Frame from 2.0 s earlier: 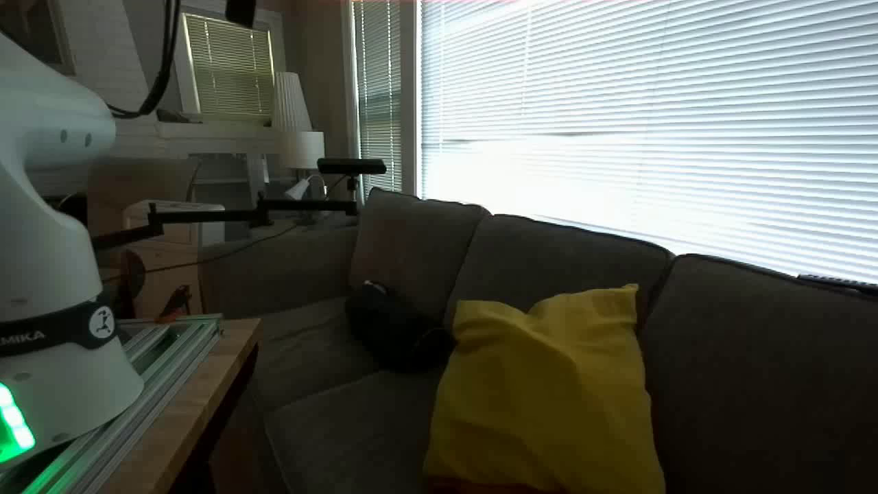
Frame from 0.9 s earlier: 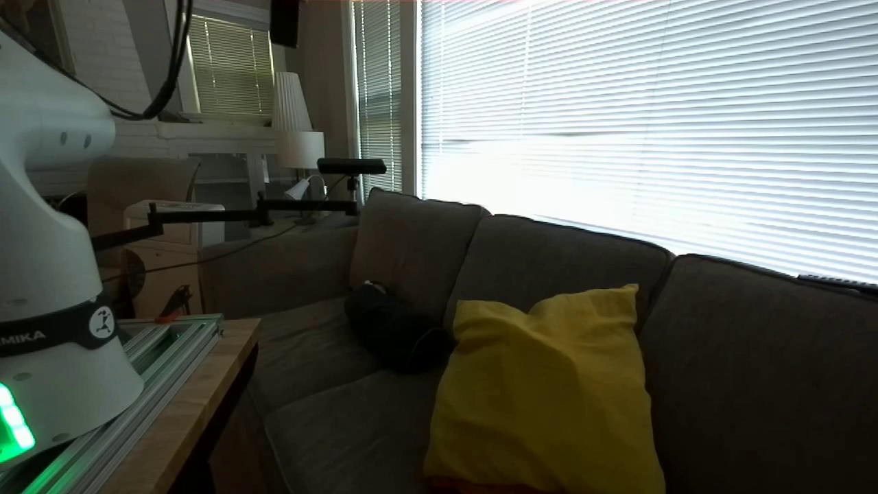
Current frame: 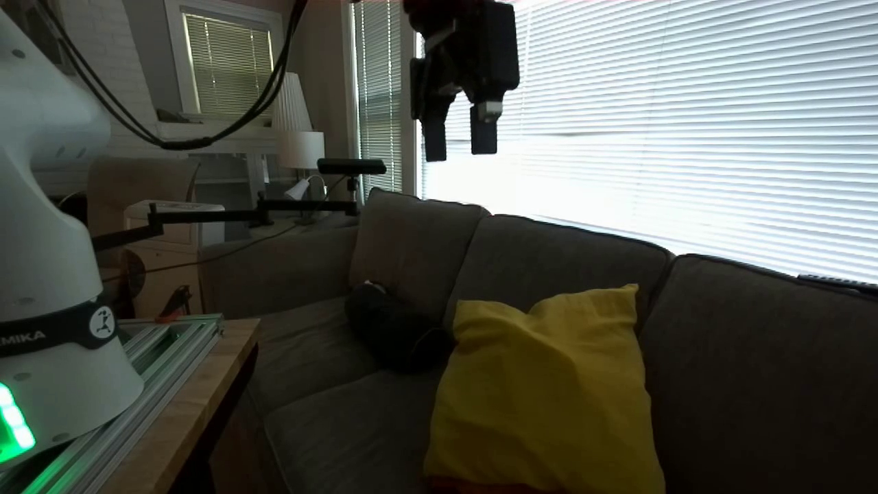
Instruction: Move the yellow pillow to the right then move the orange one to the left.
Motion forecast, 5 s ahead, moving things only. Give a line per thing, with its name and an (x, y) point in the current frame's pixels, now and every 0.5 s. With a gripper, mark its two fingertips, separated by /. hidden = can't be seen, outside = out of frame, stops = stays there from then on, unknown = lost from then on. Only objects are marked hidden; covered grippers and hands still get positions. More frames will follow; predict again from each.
gripper: (485, 152)/(441, 160) (487, 153)/(442, 162) (600, 186)/(532, 196) (637, 230)/(575, 232) (624, 264)/(569, 253) (624, 265)/(569, 254) (611, 283)/(561, 268) (591, 315)/(549, 295) (581, 345)/(545, 319) (571, 355)/(546, 335) (563, 347)/(556, 342)

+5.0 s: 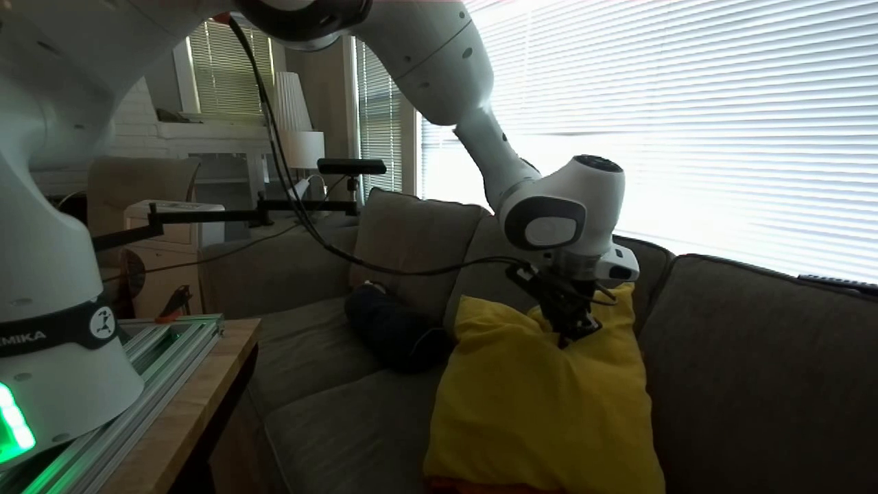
yellow pillow: (543, 395) (552, 387) (560, 379) (686, 407) (676, 424) (656, 441) (649, 458) (674, 479) (689, 493) (673, 493) (658, 493)
gripper: (563, 347)/(556, 342) (567, 335)/(566, 334) (620, 295)/(619, 294) (648, 284)/(646, 284) (645, 289)/(643, 289) (641, 298)/(640, 298) (631, 358)/(630, 357) (651, 423)/(650, 421) (713, 459)/(712, 457) (749, 484)/(747, 482) (755, 455)/(738, 435)

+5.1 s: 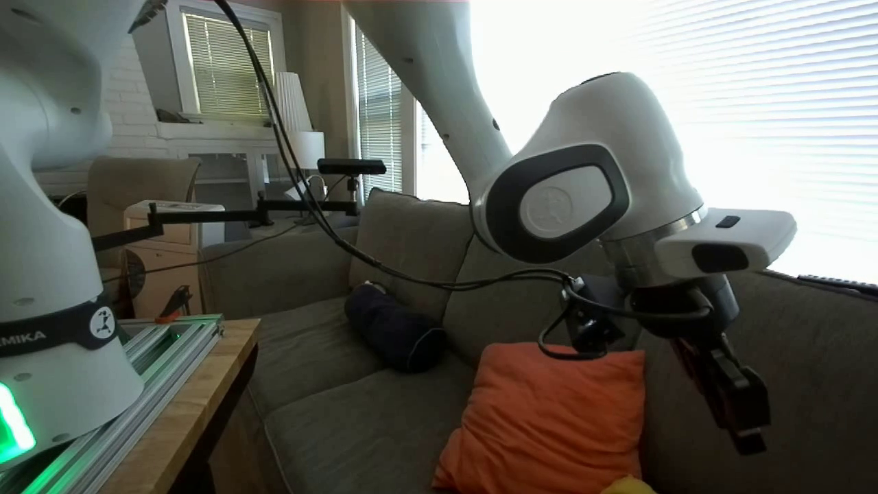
gripper: (752, 449)/(731, 425) (759, 447)/(726, 411) (730, 413)/(681, 370) (681, 389)/(642, 350) (644, 405)/(607, 366) (635, 405)/(598, 369) (636, 411)/(597, 375) (599, 406)/(566, 375) (586, 404)/(566, 385) (573, 394)/(572, 393) (557, 368)/(557, 367)

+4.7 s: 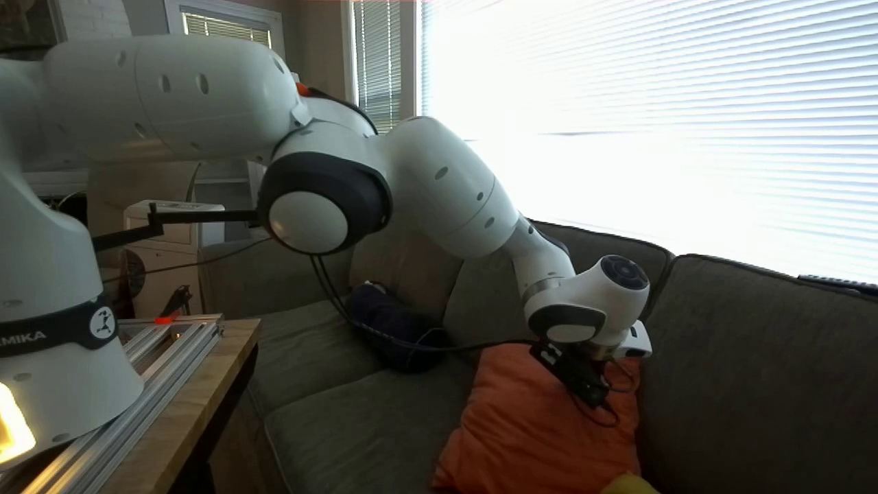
orange pillow: (545, 428) (538, 419) (529, 405) (507, 369) (487, 356) (484, 377) (487, 397) (490, 404) stops
gripper: (569, 389)/(569, 388) (551, 357)/(551, 357) (536, 324)/(535, 323) (507, 287)/(507, 287) (490, 271)/(489, 271) (488, 288)/(488, 288) (491, 310)/(491, 309) (495, 324)/(495, 323) (501, 363)/(501, 363) (505, 395)/(505, 394) (519, 406)/(518, 396)

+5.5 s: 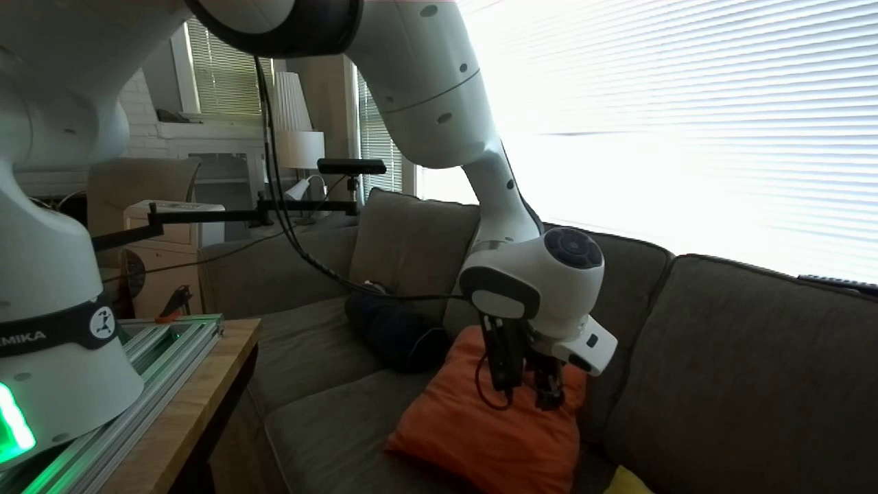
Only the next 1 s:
gripper: (539, 405)/(530, 374) (546, 391)/(524, 353) (522, 334)/(495, 304)

